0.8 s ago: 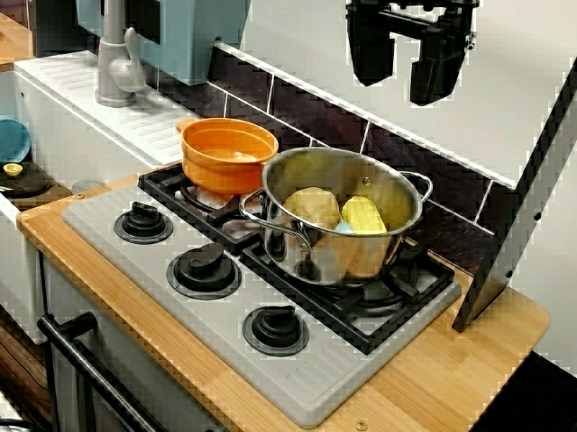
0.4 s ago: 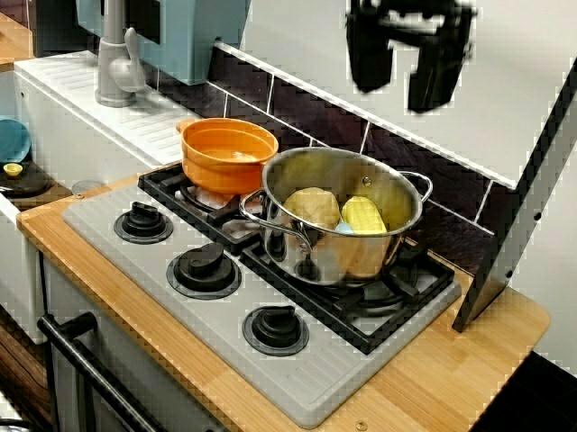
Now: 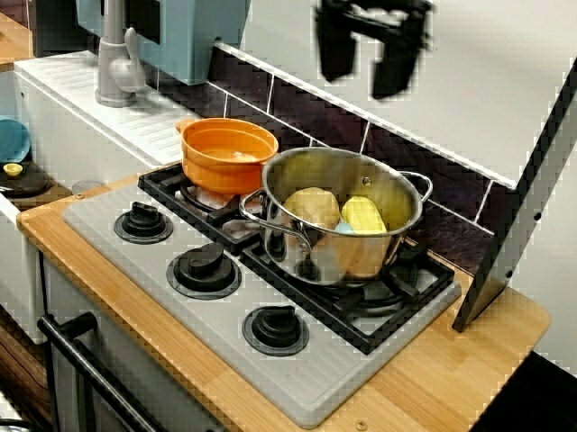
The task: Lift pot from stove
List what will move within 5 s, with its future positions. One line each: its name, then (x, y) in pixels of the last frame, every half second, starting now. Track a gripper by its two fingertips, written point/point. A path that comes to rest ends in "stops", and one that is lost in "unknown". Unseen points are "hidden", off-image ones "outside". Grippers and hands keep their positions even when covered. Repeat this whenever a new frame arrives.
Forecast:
black robot gripper: (336, 77)/(388, 95) (256, 70)/(298, 85) (202, 75)/(242, 91) (181, 84)/(231, 98) (153, 82)/(214, 91) (137, 96)/(204, 98) (147, 110)/(210, 101) (166, 107)/(227, 98) (175, 104)/(234, 96) (181, 114)/(238, 106) (184, 137)/(239, 131)

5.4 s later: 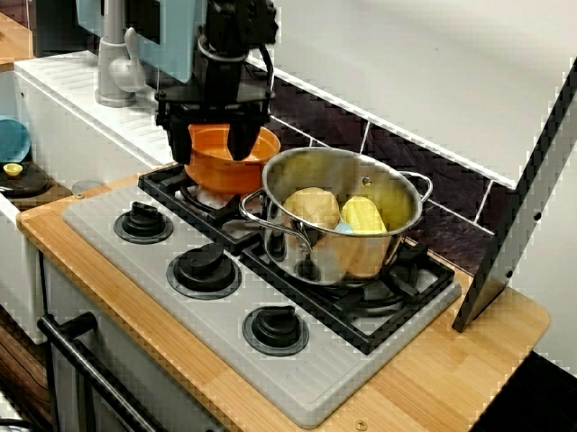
orange pot: (232, 156) (238, 159) (258, 164) (278, 139) (294, 99) (300, 79) (302, 68) (303, 58) (303, 51) stops
steel pot with toy food: (339, 215) (339, 215) (347, 226) (352, 232) stops
black robot gripper: (183, 162)/(238, 158) (187, 180)/(237, 176) (205, 178)/(232, 174) (224, 149)/(241, 146) (238, 111)/(255, 108) (242, 94)/(260, 91) (244, 85)/(261, 82) (245, 76)/(262, 74) (246, 70)/(263, 68) stops

